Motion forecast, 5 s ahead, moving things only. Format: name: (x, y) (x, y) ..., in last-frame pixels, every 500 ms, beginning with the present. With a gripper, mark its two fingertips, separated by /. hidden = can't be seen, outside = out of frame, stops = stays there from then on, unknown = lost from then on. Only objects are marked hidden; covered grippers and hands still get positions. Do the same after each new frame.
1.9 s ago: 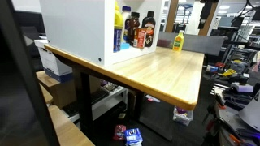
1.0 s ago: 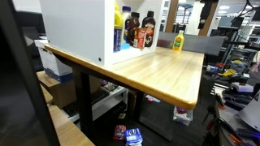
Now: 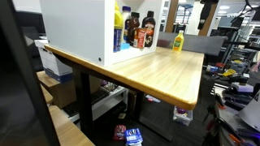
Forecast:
gripper: (200, 30)/(200, 29) (192, 29)/(192, 28) (184, 27)/(184, 26) (179, 22)/(177, 17) (176, 8)/(176, 0) (173, 13)/(174, 7) (167, 7)/(168, 1) (163, 6)/(163, 0) (158, 10)/(155, 5) (153, 13)/(150, 10) (152, 14)/(148, 11)

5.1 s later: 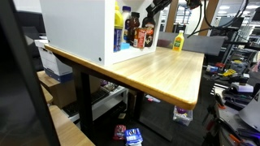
dark chocolate syrup bottle: (148, 30) (148, 30) (148, 30) (150, 30) (156, 31) (167, 34) (176, 35) (177, 36) (175, 33) (175, 34) (175, 36)
gripper: (152, 15)/(147, 12) (151, 17)/(146, 14) (149, 18)/(146, 16) (149, 15)/(148, 14) (155, 17)/(154, 16) (166, 21)/(165, 20) (174, 23)/(174, 22) (175, 23)/(175, 23) (173, 21)/(175, 20) (175, 22)/(177, 22) (175, 24)/(177, 23)

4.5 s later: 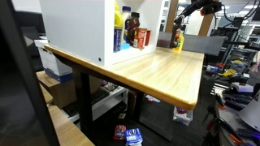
gripper: (175, 22)/(177, 22) (175, 24)/(177, 24) (174, 28)/(176, 27) (173, 29)/(175, 29) (175, 21)/(178, 20) (183, 16)/(184, 10) (187, 26)/(188, 18) (180, 33)/(185, 28) (169, 32)/(173, 29) (159, 35)/(162, 33) (150, 34)/(151, 33)

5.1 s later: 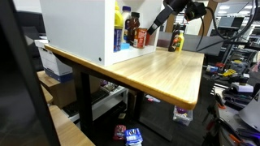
red-orange sauce can: (140, 38) (140, 38) (140, 38) (140, 38) (139, 38) (138, 38) (138, 38) (148, 37) (167, 31) (173, 33) (178, 35)
gripper: (149, 34)/(148, 34) (150, 34)/(146, 34) (150, 34)/(146, 33) (148, 34)/(144, 31) (145, 36)/(140, 33) (142, 36)/(137, 34) (141, 36)/(137, 34) (151, 35)/(149, 35) (167, 29)/(170, 28) (177, 30)/(183, 30) (178, 32)/(187, 33)

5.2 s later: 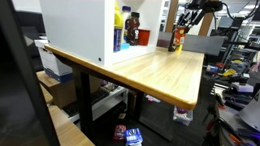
red-orange sauce can: (180, 36) (175, 36) (174, 38) (177, 39) (179, 40) (180, 41) (179, 43) (178, 45) (178, 42) (180, 39) (183, 36)
gripper: (178, 33)/(185, 33) (175, 33)/(178, 33) (176, 36)/(176, 35) (181, 40)/(178, 38) (184, 40)/(178, 38) (184, 39)/(180, 39) (181, 40)/(180, 40) (179, 42)/(182, 43) (176, 38)/(183, 40) (177, 36)/(186, 37) (180, 34)/(192, 35)

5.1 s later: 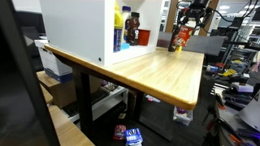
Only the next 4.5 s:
red-orange sauce can: (183, 36) (184, 35) (180, 40) (178, 44) (177, 47) stops
gripper: (180, 33)/(192, 35) (180, 32)/(192, 34) (176, 36)/(188, 39) (174, 42)/(186, 43) (173, 42)/(185, 44) (174, 46)/(185, 47) (171, 45)/(187, 45) (172, 38)/(189, 37) (177, 30)/(192, 29) (178, 33)/(187, 32)

